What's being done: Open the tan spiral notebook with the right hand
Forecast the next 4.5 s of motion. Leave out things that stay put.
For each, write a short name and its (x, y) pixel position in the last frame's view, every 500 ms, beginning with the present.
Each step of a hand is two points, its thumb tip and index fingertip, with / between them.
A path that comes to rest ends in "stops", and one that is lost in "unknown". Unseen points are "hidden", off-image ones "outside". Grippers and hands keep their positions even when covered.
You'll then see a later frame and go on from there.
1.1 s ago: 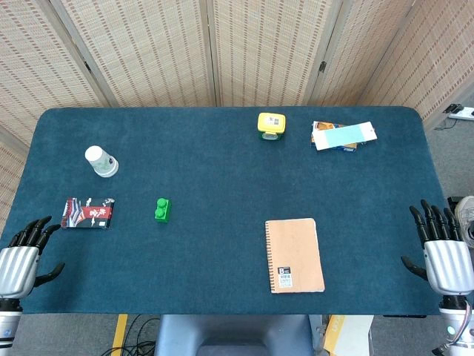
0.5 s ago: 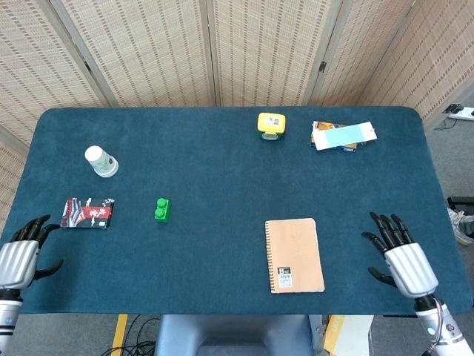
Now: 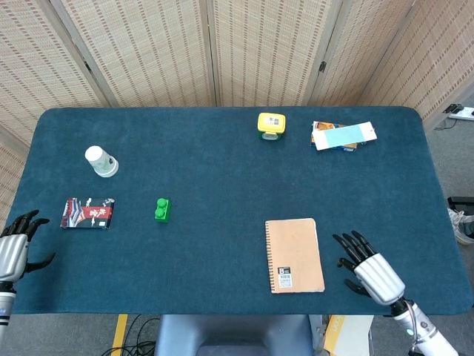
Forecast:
tan spiral notebook: (294, 256) (294, 256) (294, 256) (294, 256) (294, 256) (294, 255) (293, 253) (280, 255) (268, 257) (268, 257)
left robot hand: (55, 254)/(49, 220) (53, 252)/(47, 220) (52, 252)/(46, 220) (51, 252)/(44, 220) (50, 252)/(43, 219) (48, 251)/(41, 218) (43, 250)/(36, 217) (35, 247)/(24, 215) (33, 247)/(22, 214) (44, 252)/(36, 218)
right robot hand: (345, 281)/(338, 266) (333, 286)/(323, 269) (330, 286)/(320, 269) (324, 283)/(314, 267) (322, 281)/(312, 265) (318, 276)/(306, 261) (304, 268)/(286, 247) (273, 258)/(248, 227) (268, 251)/(246, 217) (346, 249)/(341, 204)

